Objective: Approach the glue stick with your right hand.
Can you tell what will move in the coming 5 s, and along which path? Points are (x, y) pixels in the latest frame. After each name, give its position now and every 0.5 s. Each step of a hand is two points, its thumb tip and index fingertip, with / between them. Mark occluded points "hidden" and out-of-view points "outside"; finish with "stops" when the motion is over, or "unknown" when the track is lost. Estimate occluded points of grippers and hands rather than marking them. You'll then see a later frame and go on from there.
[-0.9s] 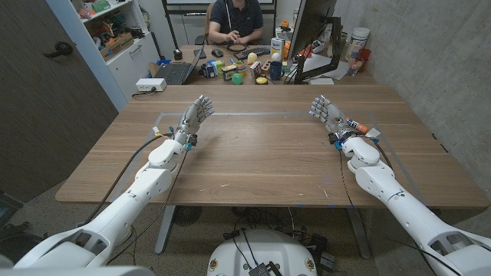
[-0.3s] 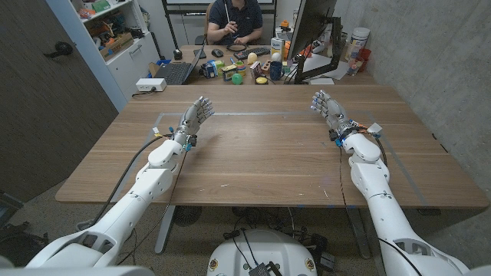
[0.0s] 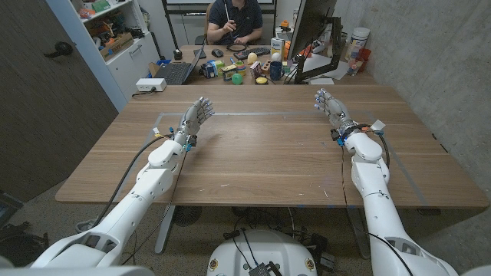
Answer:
right robot hand: (325, 94)/(322, 89) (323, 89)/(327, 83) (322, 83)/(332, 77) (324, 83)/(341, 69) (327, 84)/(352, 63) (336, 86)/(360, 67) (340, 94)/(362, 76) (344, 105)/(364, 89) (344, 110)/(363, 94) (343, 115)/(361, 99) (342, 118)/(360, 102)
human hand on the left: (232, 24)/(236, 23) (230, 17)/(234, 17) (228, 10)/(232, 10) (228, 8)/(231, 9) (227, 8)/(231, 9) (227, 8)/(230, 9) (225, 13)/(229, 14) (221, 21)/(224, 22) (223, 23)/(226, 24) (224, 25)/(227, 26) (227, 29)/(230, 29)

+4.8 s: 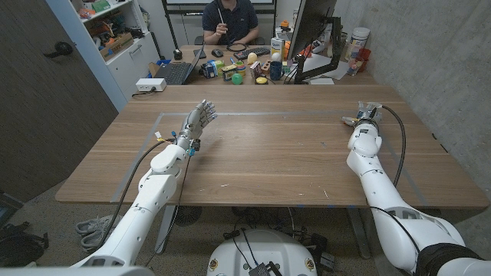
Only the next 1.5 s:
human hand on the left: (225, 26)/(228, 27) (231, 35)/(235, 35) (237, 44)/(242, 43) (240, 49)/(246, 48)

